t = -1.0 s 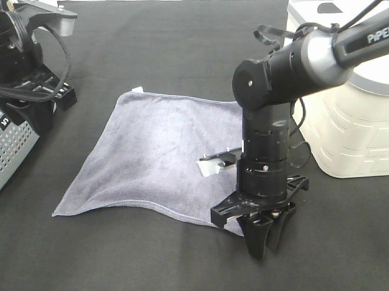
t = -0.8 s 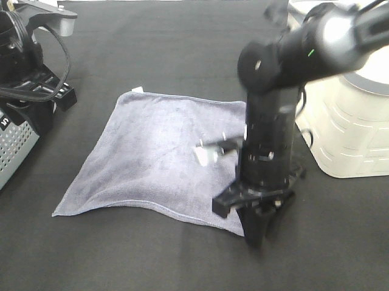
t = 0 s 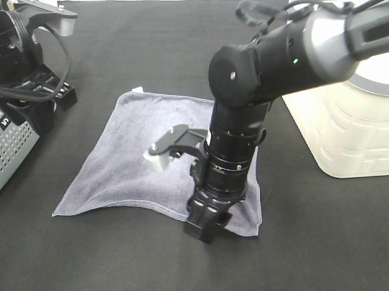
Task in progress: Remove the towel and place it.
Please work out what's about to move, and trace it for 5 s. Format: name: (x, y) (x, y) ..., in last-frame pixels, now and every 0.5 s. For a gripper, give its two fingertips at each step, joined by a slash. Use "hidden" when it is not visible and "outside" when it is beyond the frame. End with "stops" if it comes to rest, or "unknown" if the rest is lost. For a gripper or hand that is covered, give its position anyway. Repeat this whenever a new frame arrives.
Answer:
left gripper: (41, 135)/(48, 132) (41, 135)/(48, 132) (41, 135)/(48, 132) (41, 135)/(48, 132) (43, 135)/(50, 131) (48, 136)/(56, 131) (53, 136)/(61, 131) outside outside outside outside
right gripper: (209, 241)/(222, 226) (227, 252)/(239, 238) (236, 250)/(241, 245) (243, 259)/(247, 254) (250, 256)/(255, 251) (264, 229)/(271, 224) (279, 201)/(288, 196) outside outside outside outside

